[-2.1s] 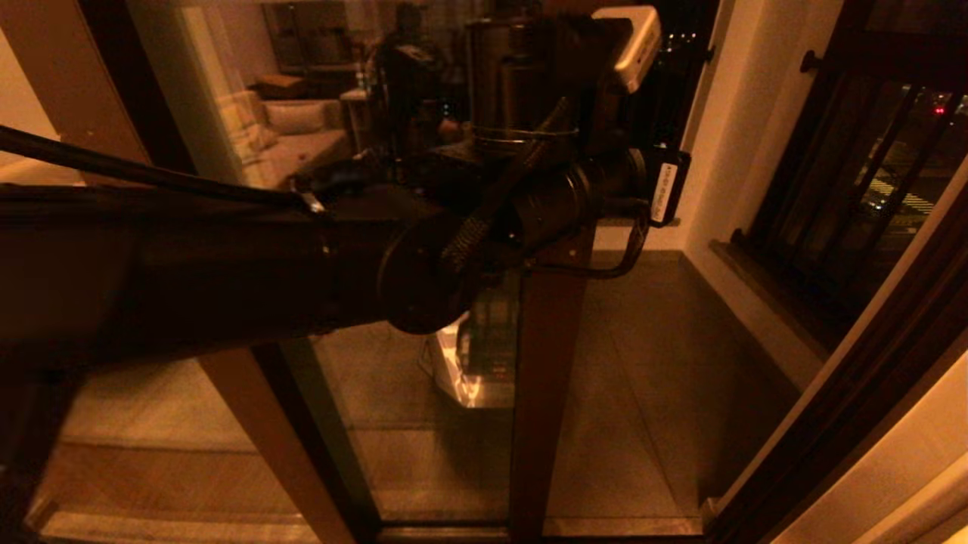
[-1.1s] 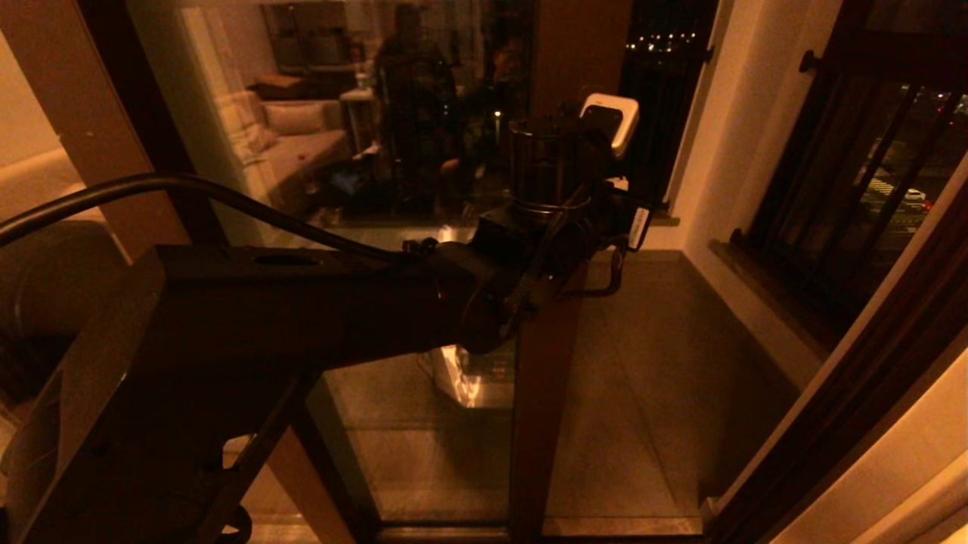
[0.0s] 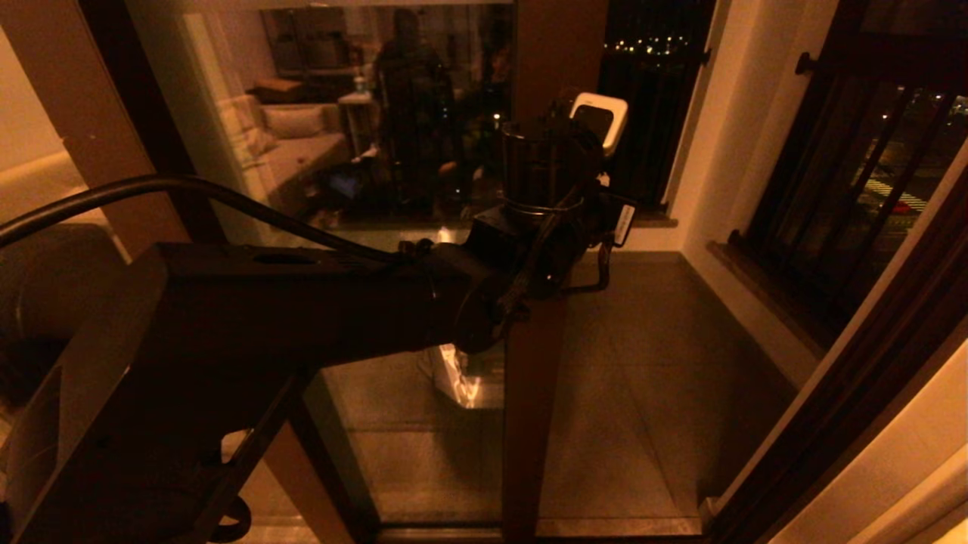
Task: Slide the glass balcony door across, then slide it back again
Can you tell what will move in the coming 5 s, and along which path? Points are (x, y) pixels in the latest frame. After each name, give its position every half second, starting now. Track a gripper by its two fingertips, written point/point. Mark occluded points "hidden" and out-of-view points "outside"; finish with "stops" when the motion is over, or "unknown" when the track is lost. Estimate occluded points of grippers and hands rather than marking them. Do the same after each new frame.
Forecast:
brown-framed sliding glass door: (387, 249) (371, 249) (353, 249) (349, 249) (348, 249) (348, 249) (348, 249) (347, 249) (340, 249) (329, 249) (318, 249)
robot's left gripper: (573, 155)/(575, 155) (565, 156)/(567, 157) (560, 147)/(562, 148) (542, 161)/(545, 162) (526, 152)/(528, 153) (568, 136)/(571, 137) (589, 129)/(592, 130) (561, 142)/(564, 143) (539, 155)/(542, 156) (514, 152)/(517, 153) (493, 149)/(496, 149)

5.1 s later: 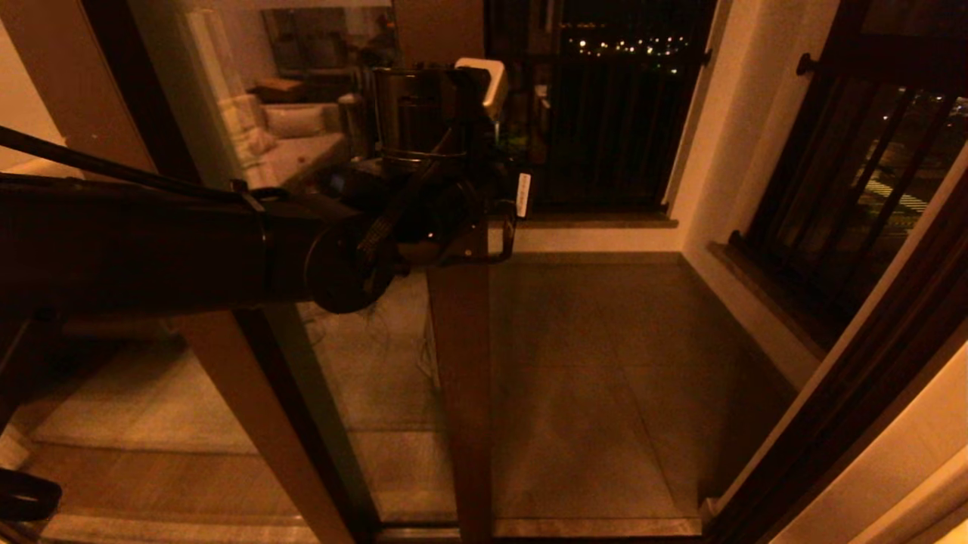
brown-framed sliding glass door: (315, 249) (291, 249) (269, 249) (241, 249) (217, 249) (206, 249) (197, 249) (190, 249) (181, 249) stops
robot's left gripper: (488, 147)/(490, 148) (464, 155)/(467, 155) (425, 147)/(428, 147) (384, 149)/(387, 149) (355, 148)/(358, 148) (340, 151)/(343, 152) (324, 150)/(326, 150) (314, 157)/(317, 158) (309, 157)/(312, 157) (306, 159)/(308, 159) (299, 163)/(302, 163)

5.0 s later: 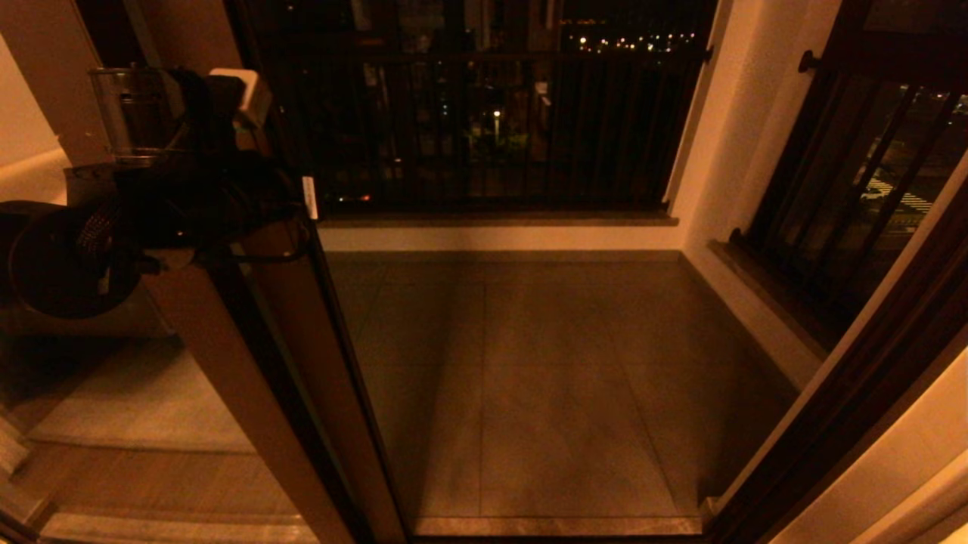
robot's left gripper: (299, 163)/(302, 163) (293, 165)/(295, 165) (282, 163)/(285, 163) (296, 136)/(298, 136) (220, 174)/(223, 174) (239, 208)/(241, 208) (226, 190)/(271, 187) (232, 182)/(297, 176) (236, 186)/(308, 180) (246, 187)/(319, 181) (256, 181)/(328, 175)

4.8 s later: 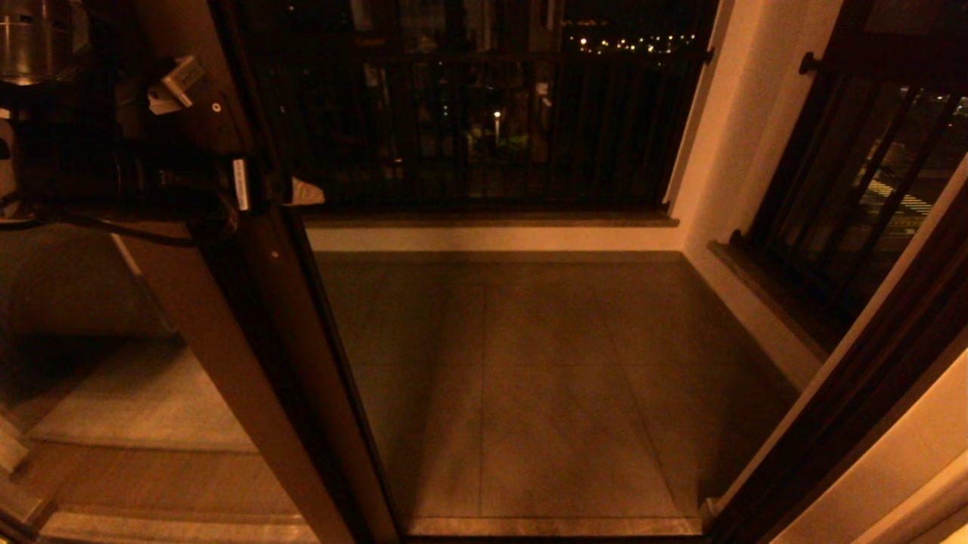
brown-framed sliding glass door: (171, 249) (171, 249) (174, 249) (175, 249) (178, 249) (192, 249) (207, 249) stops
robot's left gripper: (253, 186)/(326, 179) (262, 175)/(334, 169) (277, 179)/(350, 174) (284, 182)/(356, 177) (302, 183)/(374, 179) (315, 180)/(388, 176) (331, 179)/(405, 177) (357, 184)/(436, 186) (316, 174)/(394, 172) (308, 183)/(384, 181) (320, 176)/(394, 173)

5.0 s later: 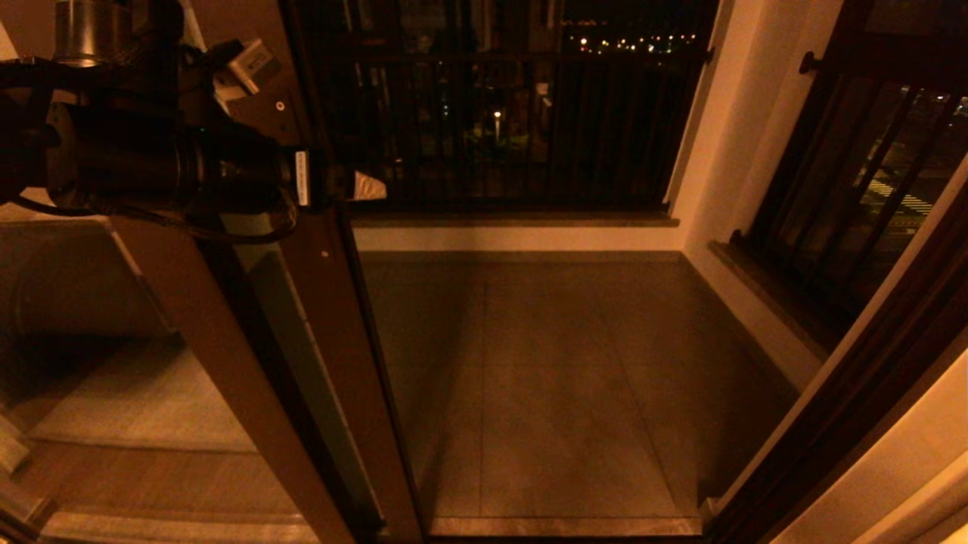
brown-framed sliding glass door: (209, 249) (212, 249) (216, 249) (228, 249) (248, 249) (264, 250) (281, 251) (300, 250) (313, 249) (322, 249) (330, 249)
robot's left gripper: (320, 176)/(394, 173) (329, 164)/(402, 161) (342, 163)/(415, 161) (369, 168)/(444, 168) (386, 171)/(460, 172) (410, 172)/(483, 175) (440, 168)/(515, 171) (459, 166)/(536, 171) (480, 172)/(560, 179) (505, 179)/(588, 188) (509, 184)/(593, 195)

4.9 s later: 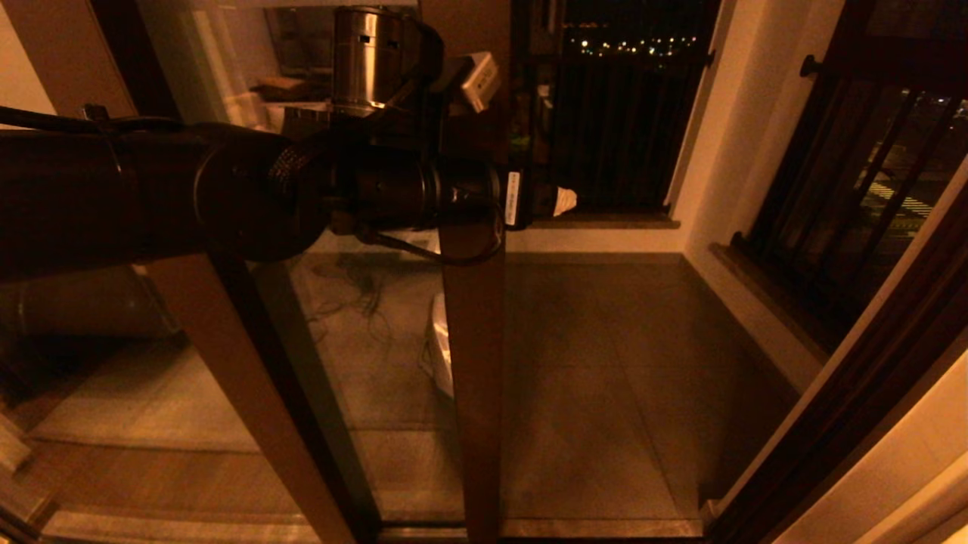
brown-framed sliding glass door: (328, 249) (334, 249) (339, 249) (349, 249) (360, 249) (371, 249) (384, 249) stops
robot's left gripper: (511, 183)/(596, 194) (517, 190)/(602, 203) (525, 188)/(613, 200) (540, 180)/(631, 192) (553, 176)/(648, 188) (573, 180)/(672, 195) (592, 186)/(694, 202) (568, 209)/(677, 234) (277, 157)/(381, 175) outside outside

